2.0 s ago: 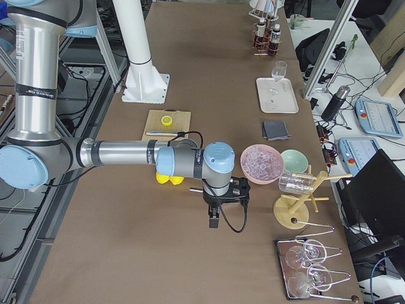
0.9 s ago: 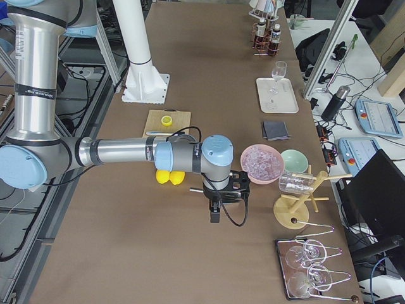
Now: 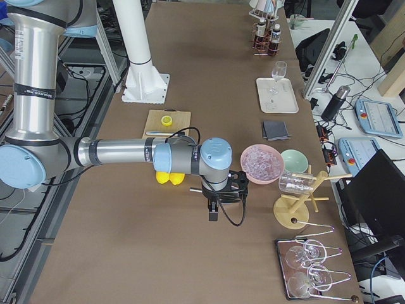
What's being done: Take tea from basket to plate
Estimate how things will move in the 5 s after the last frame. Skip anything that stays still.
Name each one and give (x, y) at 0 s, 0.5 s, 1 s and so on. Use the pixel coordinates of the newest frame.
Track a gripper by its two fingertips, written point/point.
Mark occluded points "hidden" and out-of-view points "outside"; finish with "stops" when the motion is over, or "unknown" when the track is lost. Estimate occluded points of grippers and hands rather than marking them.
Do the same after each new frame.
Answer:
robot's left gripper: outside outside outside outside outside outside outside outside outside outside/(258, 4) outside/(266, 0)

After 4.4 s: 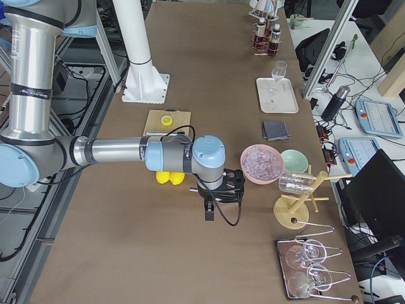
copper wire basket: (266, 39) (266, 39) (266, 39) (266, 39) (265, 38) (265, 38) (260, 33) (254, 27) (248, 24) (244, 29) (238, 36)
tea bottle with white cap: (274, 41) (274, 41) (274, 41) (274, 40) (274, 40) (273, 40) (268, 34) (262, 28) (257, 25) (252, 30) (246, 37)
tea bottle with white cap: (260, 34) (260, 34) (260, 34) (260, 34) (259, 34) (259, 34) (253, 28) (247, 22) (241, 18) (237, 23) (231, 30)
tea bottle with white cap: (270, 29) (270, 29) (270, 29) (269, 29) (269, 29) (269, 29) (265, 23) (260, 17) (255, 13) (251, 18) (245, 24)
robot's left gripper: outside/(258, 3) outside/(266, 1) outside (278, 3)/(265, 4) (276, 7)/(266, 7) (273, 8)/(270, 8) (271, 1)/(268, 1) outside outside outside (243, 0)/(239, 0)

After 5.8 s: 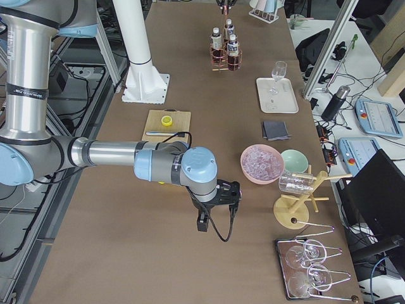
copper wire basket: (225, 52) (220, 66) (216, 75) (215, 78) (213, 81) stops
tea bottle with white cap: (233, 53) (227, 68) (223, 78) (222, 81) (221, 84) (220, 87) (220, 86) (221, 86) (221, 86) (224, 83) (232, 77)
tea bottle with white cap: (216, 46) (212, 59) (209, 69) (208, 72) (207, 75) stops
tea bottle with white cap: (228, 37) (223, 50) (221, 60) (222, 63) (222, 66) (221, 68) hidden hidden hidden hidden hidden
robot's left gripper: (226, 17)/(223, 17) (220, 33)/(217, 33) (214, 41)/(210, 41) (214, 45)/(210, 45) (216, 48)/(213, 48) stops
robot's right gripper: (209, 200)/(205, 225) (214, 187)/(214, 211) (232, 153)/(231, 174) (243, 126)/(240, 143) (246, 104)/(240, 119) (247, 86)/(240, 100) (235, 71)/(227, 83) (228, 68)/(221, 79) (229, 68)/(222, 77) (227, 69)/(221, 76) (225, 69)/(222, 73)

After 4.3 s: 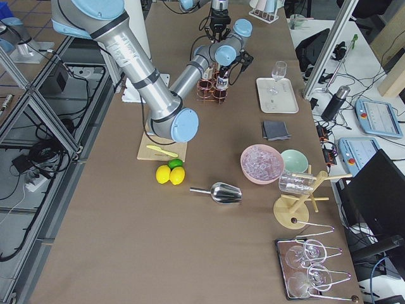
copper wire basket: (213, 83) (214, 83) (215, 83) (216, 83) (215, 83) (215, 83) (220, 71) (225, 57) (231, 43) (241, 31) (251, 26)
tea bottle with white cap: (221, 85) (229, 79) (236, 73) (244, 67) (263, 75) (282, 84) (283, 88) (283, 91) (282, 94) stops
tea bottle with white cap: (206, 77) (207, 77) (207, 77) (208, 77) (208, 77) (208, 77) (214, 66) (220, 53) (226, 40) (236, 25) (246, 20)
tea bottle with white cap: hidden hidden hidden (221, 68) hidden hidden hidden hidden (240, 34) (249, 20) (258, 15)
robot's left gripper: (218, 49)/(214, 49) (218, 49)/(214, 49) (218, 49)/(214, 49) (218, 49)/(214, 49) (218, 49)/(214, 49) (218, 48)/(214, 48) (220, 38)/(216, 38) (226, 25)/(222, 25) (238, 10)/(234, 11) outside outside
robot's right gripper: (228, 68)/(221, 77) (225, 70)/(221, 75) (228, 65)/(225, 69) (249, 48)/(245, 53) (277, 53)/(275, 58) (286, 67)/(285, 72) (284, 75)/(284, 79) (284, 74)/(284, 81) (283, 64)/(285, 76) (266, 86)/(270, 100) (236, 135)/(239, 153)

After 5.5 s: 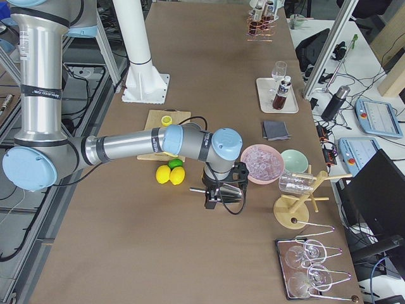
copper wire basket: (261, 25) (267, 29) (269, 31) (270, 33) (269, 35) stops
tea bottle with white cap: (256, 20) (261, 24) (264, 27) (265, 29) stops
tea bottle with white cap: (267, 16) (272, 20) (275, 23) stops
robot's left gripper: outside outside outside (279, 0)/(275, 1) (278, 3)/(275, 4) (278, 4)/(275, 5) (281, 3)/(272, 6) (283, 1)/(270, 5) outside outside outside
robot's right gripper: (207, 183)/(207, 205) (197, 196)/(197, 219) (201, 197)/(201, 220) (203, 197)/(203, 219) (208, 197)/(209, 220) (204, 204)/(205, 227) (207, 206)/(209, 229) (213, 201)/(213, 224) (217, 200)/(213, 222) (217, 196)/(213, 219) (218, 195)/(214, 218)

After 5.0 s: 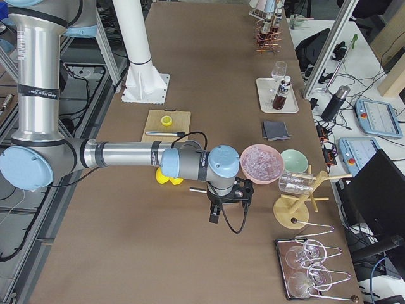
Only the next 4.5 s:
robot's left gripper: outside outside outside/(244, 4) outside/(229, 3) outside outside outside stops
robot's right gripper: (218, 195)/(214, 218) (218, 195)/(215, 218) (219, 195)/(216, 218) (221, 203)/(218, 226) stops

